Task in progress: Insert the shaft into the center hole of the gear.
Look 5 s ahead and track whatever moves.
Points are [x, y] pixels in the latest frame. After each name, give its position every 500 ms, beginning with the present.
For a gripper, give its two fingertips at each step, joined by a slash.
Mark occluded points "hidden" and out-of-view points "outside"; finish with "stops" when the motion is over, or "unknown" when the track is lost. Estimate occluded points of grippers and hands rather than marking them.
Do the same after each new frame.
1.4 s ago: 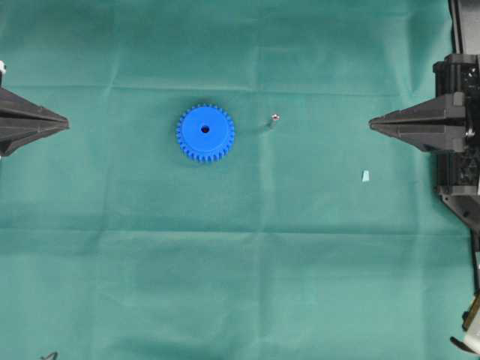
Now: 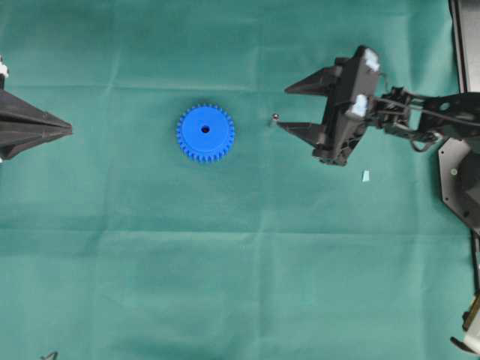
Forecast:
small metal shaft: [274, 121] [274, 120] [274, 120] [273, 118] [272, 112] [252, 114] [206, 118] [205, 122] [204, 123] [204, 121] [202, 118]
right gripper: [284, 91]/[277, 124] [279, 102]/[274, 125] [274, 112]/[271, 126] [274, 113]/[272, 122] [273, 106]/[271, 115] [253, 108]/[252, 118] [207, 111]/[206, 123] [206, 115]/[204, 126] [205, 116]/[204, 128] [205, 114]/[203, 125] [202, 111]/[201, 122]

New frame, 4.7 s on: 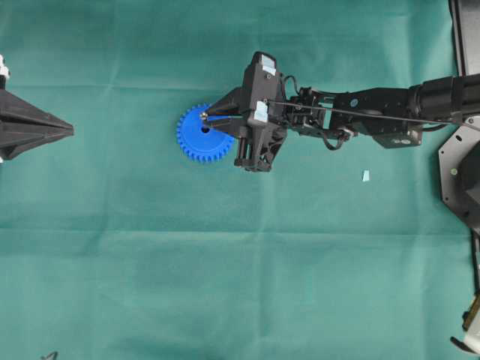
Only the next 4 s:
right gripper: [204, 112]/[203, 123] [202, 110]/[200, 121] [201, 109]/[199, 120] [203, 114]/[200, 126] [206, 115]/[205, 127] [206, 116]/[205, 127] [208, 121]/[205, 130] [205, 121]/[203, 130] [206, 116]/[203, 140]

